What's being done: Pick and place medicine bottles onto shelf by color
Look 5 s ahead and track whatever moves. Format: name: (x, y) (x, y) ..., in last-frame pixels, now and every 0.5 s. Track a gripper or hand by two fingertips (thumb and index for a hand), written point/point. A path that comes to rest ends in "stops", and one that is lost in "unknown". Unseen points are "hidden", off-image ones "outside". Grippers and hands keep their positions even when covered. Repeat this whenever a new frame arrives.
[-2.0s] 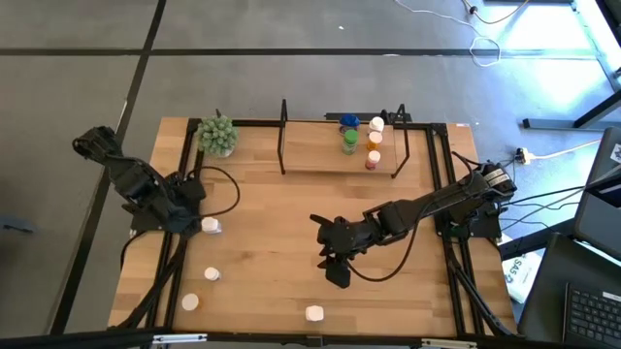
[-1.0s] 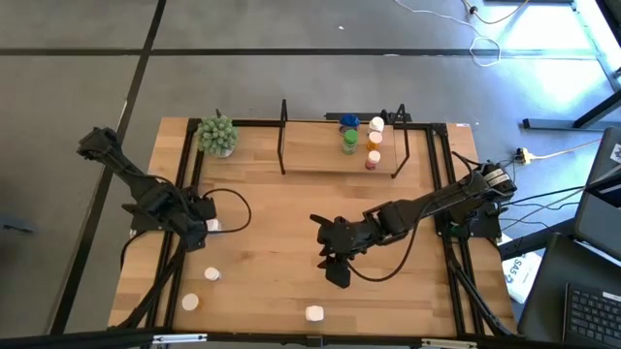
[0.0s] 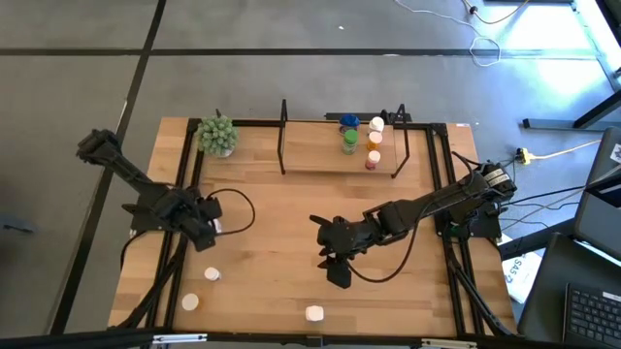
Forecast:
white medicine bottle with printed label: (211, 226) (211, 226) (211, 226) (211, 226) hidden (224, 218) (234, 193) (260, 159) (292, 135) (309, 127) (321, 135)
robot's left gripper: (209, 215)/(214, 231) (208, 215)/(212, 231) (207, 216)/(212, 231) (208, 218)/(211, 229) (208, 227)/(210, 237) (216, 223)/(219, 234) (228, 190)/(230, 202) (254, 147)/(255, 160) (289, 122)/(290, 133) (308, 118)/(309, 129) (319, 134)/(319, 144)
robot's right gripper: (319, 267)/(320, 256) (319, 267)/(320, 256) (319, 267)/(320, 256) (319, 267)/(320, 256) (318, 265)/(320, 254) (314, 256)/(316, 245) (315, 214)/(320, 202) (328, 170)/(336, 160) (352, 144)/(363, 136) stops

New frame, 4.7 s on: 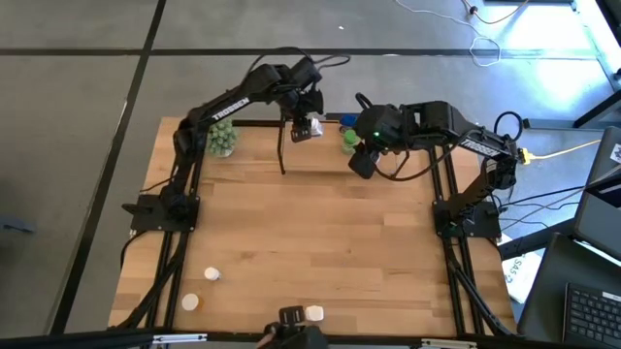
white medicine bottle with printed label: (312, 127) (328, 142) (343, 155) (343, 155) (344, 157) (343, 155) stops
robot's left gripper: (309, 120)/(311, 129) (326, 143)/(326, 154) (338, 150)/(339, 160) stops
robot's right gripper: (355, 148)/(361, 137) (359, 146)/(366, 135) (368, 146)/(374, 134) (367, 150)/(372, 139) (363, 155)/(368, 144) (364, 166)/(367, 154) stops

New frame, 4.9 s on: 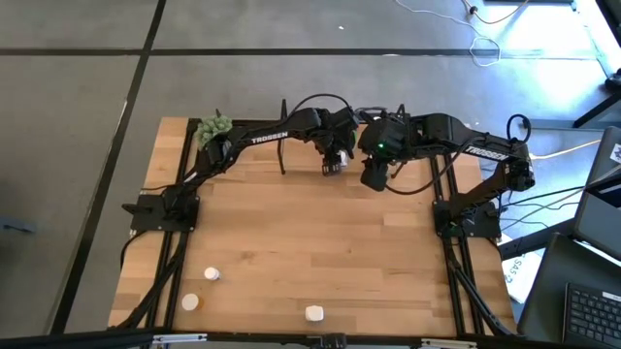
robot's left gripper: (337, 151)/(338, 161) (337, 150)/(338, 160) (337, 149)/(338, 161) (336, 145)/(337, 159) (315, 148)/(315, 162) (315, 139)/(316, 149) (319, 151)/(319, 151) (326, 156)/(326, 156) (328, 161)/(328, 161) (321, 158)/(321, 158) (328, 161)/(328, 161)
robot's right gripper: (363, 162)/(367, 151) (363, 162)/(367, 151) (363, 162)/(367, 151) (363, 162)/(367, 151) (362, 162)/(367, 151) (360, 161)/(364, 150) (359, 161)/(364, 150) (356, 159)/(360, 148) (353, 168)/(356, 156) stops

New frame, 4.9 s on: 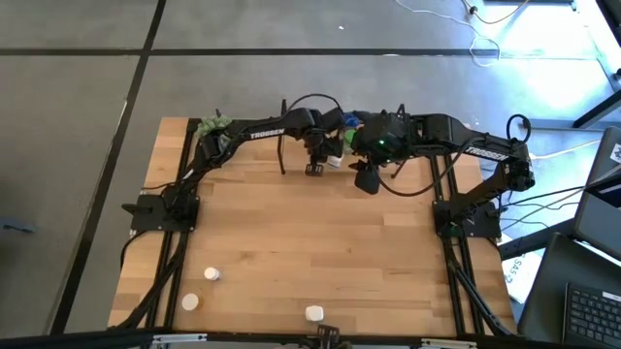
white medicine bottle with printed label: (335, 158) (336, 158) (337, 157) (339, 158) (342, 158) (345, 159) stops
robot's left gripper: (326, 162)/(326, 162) (327, 164)/(327, 164) (326, 153)/(326, 153) (332, 159)/(332, 159) (335, 161)/(335, 161) (340, 161)/(340, 161) (330, 158)/(330, 158) (314, 146)/(314, 146) (286, 159)/(286, 159) (234, 185)/(234, 185) (199, 216)/(199, 216)
robot's right gripper: (350, 166)/(353, 155) (348, 166)/(352, 154) (346, 165)/(350, 153) (346, 165)/(349, 153) (345, 164)/(349, 153) (344, 164)/(348, 152) (344, 164)/(348, 152) (355, 166)/(358, 153) (360, 173)/(363, 160) (358, 183)/(359, 169) (347, 203)/(346, 189)

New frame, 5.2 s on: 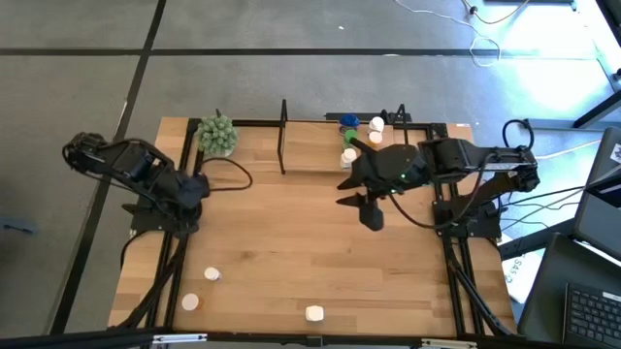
robot's right gripper: (338, 202)/(338, 189) (334, 242)/(331, 229) (327, 273)/(325, 260) (326, 281)/(324, 265) (322, 318)/(317, 300) (320, 317)/(316, 299) (321, 318)/(316, 300) (320, 320)/(315, 303) (318, 323)/(313, 305) (312, 322)/(309, 304) (305, 314)/(305, 301)

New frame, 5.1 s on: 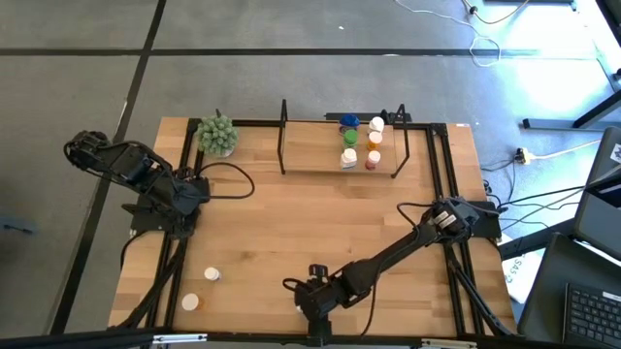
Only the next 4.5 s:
white square medicine bottle: (306, 304) hidden hidden hidden (315, 125) stops
hand on the right: outside outside outside outside (351, 340)/(340, 316) (352, 336)/(341, 312) (352, 331)/(343, 307) (352, 330)/(343, 305) (352, 330)/(342, 302) (351, 330)/(340, 301)
robot's left gripper: (201, 215)/(201, 215) (203, 211)/(203, 211) (206, 205)/(206, 205) (223, 191)/(223, 191) (225, 180)/(225, 180) stops
robot's right gripper: (304, 312)/(304, 299) (302, 277)/(304, 265) (298, 217)/(299, 205) (307, 156)/(306, 145) (313, 134)/(312, 124) (315, 131)/(314, 121) stops

